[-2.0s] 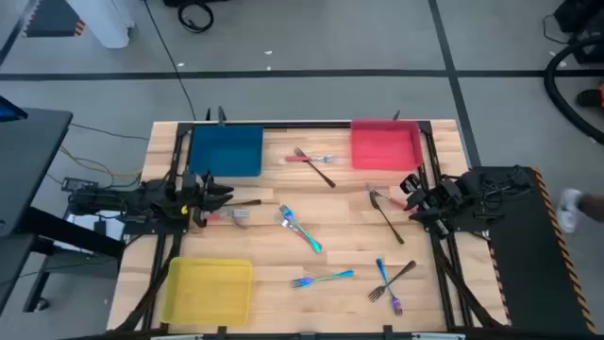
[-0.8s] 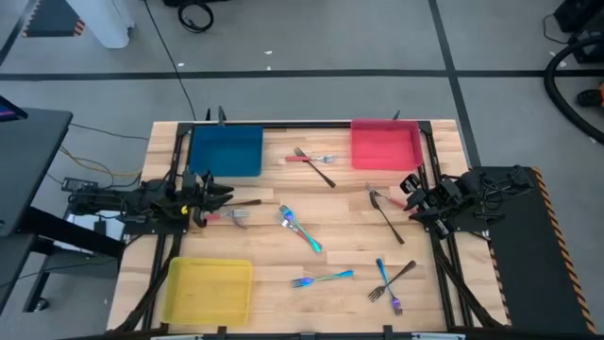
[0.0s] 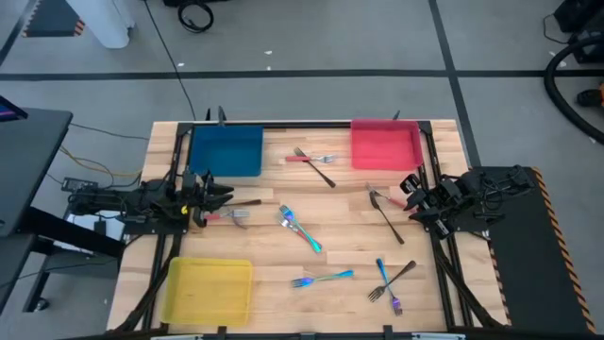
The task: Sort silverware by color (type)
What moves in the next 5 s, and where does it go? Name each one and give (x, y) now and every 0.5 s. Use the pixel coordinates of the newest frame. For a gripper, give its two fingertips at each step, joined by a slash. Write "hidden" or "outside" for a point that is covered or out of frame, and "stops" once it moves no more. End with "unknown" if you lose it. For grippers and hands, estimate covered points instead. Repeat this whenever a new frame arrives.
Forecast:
robot's right gripper: (409, 216)/(404, 209) (409, 216)/(404, 209) (409, 216)/(404, 209) (409, 216)/(404, 209) (409, 216)/(404, 209) (409, 216)/(404, 209) (405, 209)/(401, 202) (403, 197)/(401, 189) (405, 179)/(405, 172) (398, 172)/(399, 166) (390, 172)/(392, 165)

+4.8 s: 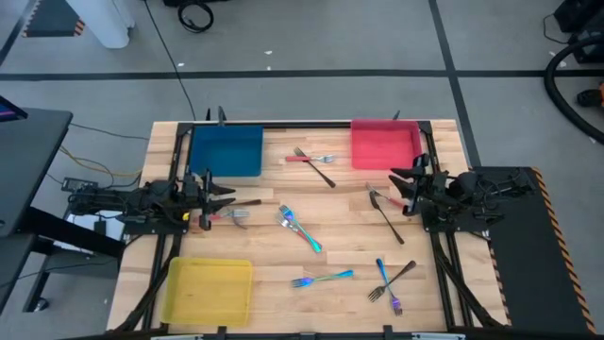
dark metal fork: (386, 216) (386, 216) (386, 216) (386, 216) (386, 216) (386, 216) (386, 210) (387, 177) (387, 144) (386, 147) (386, 150)
robot's right gripper: (389, 175)/(390, 168) (391, 171)/(392, 164) (382, 176)/(384, 170) (386, 204)/(390, 200) (385, 218)/(389, 214) (383, 220)/(387, 216) (383, 218)/(384, 217) (378, 200)/(379, 200) (381, 144)/(382, 143) (388, 142)/(388, 142) (386, 153)/(387, 152)

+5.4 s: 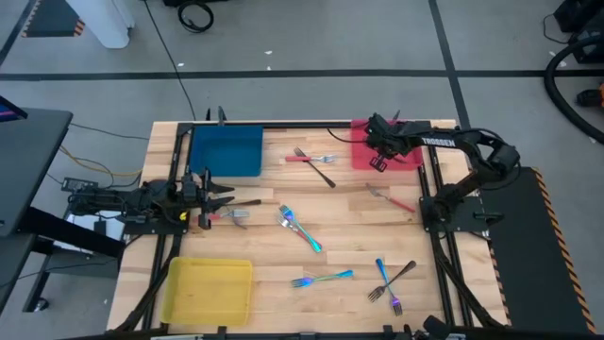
robot's left gripper: (234, 190)/(234, 197) (233, 188)/(233, 195) (229, 184)/(229, 192) (229, 184)/(229, 192) (230, 191)/(229, 202) (233, 203)/(233, 209) (226, 219)/(227, 224) (225, 215)/(227, 220) stops
robot's right gripper: (385, 149)/(386, 148) (375, 136)/(376, 134) (361, 151)/(362, 149) (354, 165)/(355, 163) (353, 166)/(354, 165) (353, 166)/(354, 165) (354, 167)/(355, 165) (354, 167)/(355, 166) (354, 167)/(355, 166) (354, 169)/(355, 168) (353, 174)/(354, 172)

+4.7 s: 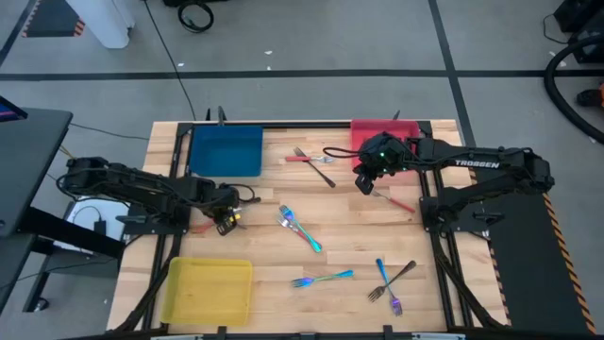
pink-handled fork: (219, 220) (219, 223) (217, 233) (215, 247) (213, 262) (210, 276) stops
robot's left gripper: (226, 215)/(227, 217) (231, 219)/(231, 219) (225, 235)/(225, 235) (214, 274)/(214, 274) (213, 274)/(213, 274) (214, 269)/(215, 273) (230, 267)/(230, 272) (258, 222)/(258, 227) (259, 206)/(260, 211) (256, 198)/(257, 203) (255, 183)/(256, 188)
robot's right gripper: (353, 172)/(354, 170) (353, 174)/(354, 173) (353, 173)/(354, 172) (353, 173)/(354, 172) (353, 173)/(354, 172) (353, 173)/(354, 171) (348, 170)/(349, 168) (345, 185)/(346, 183) (323, 197)/(324, 194) (310, 206)/(311, 201) (302, 218)/(304, 213)

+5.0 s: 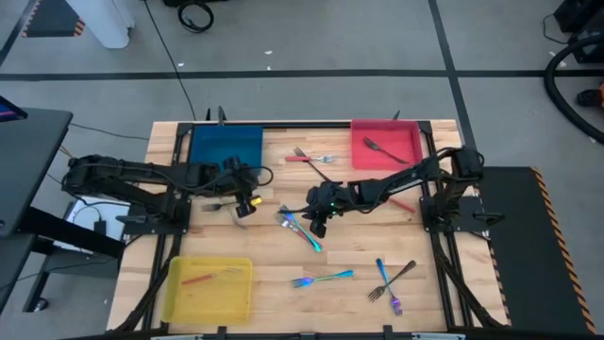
iridescent rainbow fork: (300, 228) (300, 228) (300, 228) (300, 228) (300, 226) (302, 219) (312, 196) hidden hidden (304, 112) (297, 131)
robot's left gripper: (255, 183)/(256, 188) (255, 183)/(257, 187) (256, 183)/(257, 187) (256, 183)/(257, 187) (256, 182)/(258, 187) (256, 182)/(258, 187) (257, 182)/(259, 186) (269, 153)/(271, 157) (260, 128)/(263, 133) (254, 121)/(257, 125) (275, 129)/(277, 133)
robot's right gripper: (302, 218)/(304, 213) (294, 226)/(295, 221) (296, 219)/(298, 214) (293, 223)/(295, 218) (292, 225)/(294, 221) (296, 218)/(296, 218) (300, 196)/(300, 196) (326, 120)/(327, 120) (316, 102)/(316, 101) (295, 105)/(295, 104) (289, 130)/(289, 129)

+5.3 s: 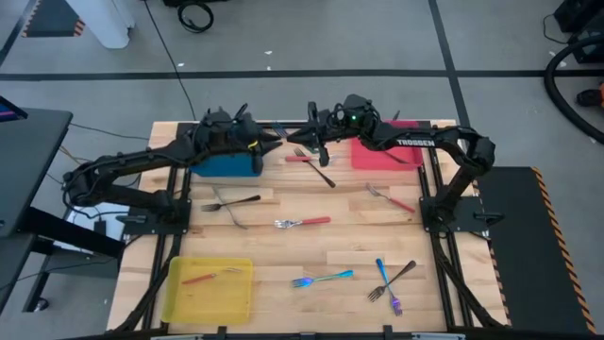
iridescent rainbow fork: (293, 143) (293, 148) (293, 148) (293, 149) (293, 149) (275, 146) (243, 145) (224, 151) hidden hidden hidden
robot's left gripper: (282, 140)/(283, 144) (289, 141)/(291, 149) (289, 142)/(290, 151) (288, 139)/(289, 148) (289, 144)/(289, 145) (284, 138)/(284, 139) (252, 137)/(252, 137) (239, 143)/(240, 143) (237, 150)/(238, 151) (241, 154)/(244, 159) (259, 164)/(261, 170)
robot's right gripper: (287, 139)/(287, 138) (288, 144)/(288, 144) (289, 146)/(289, 146) (287, 148)/(287, 148) (287, 148)/(287, 147) (288, 144)/(287, 137) (307, 133)/(307, 127) (321, 126)/(321, 120) (326, 123)/(328, 117) stops

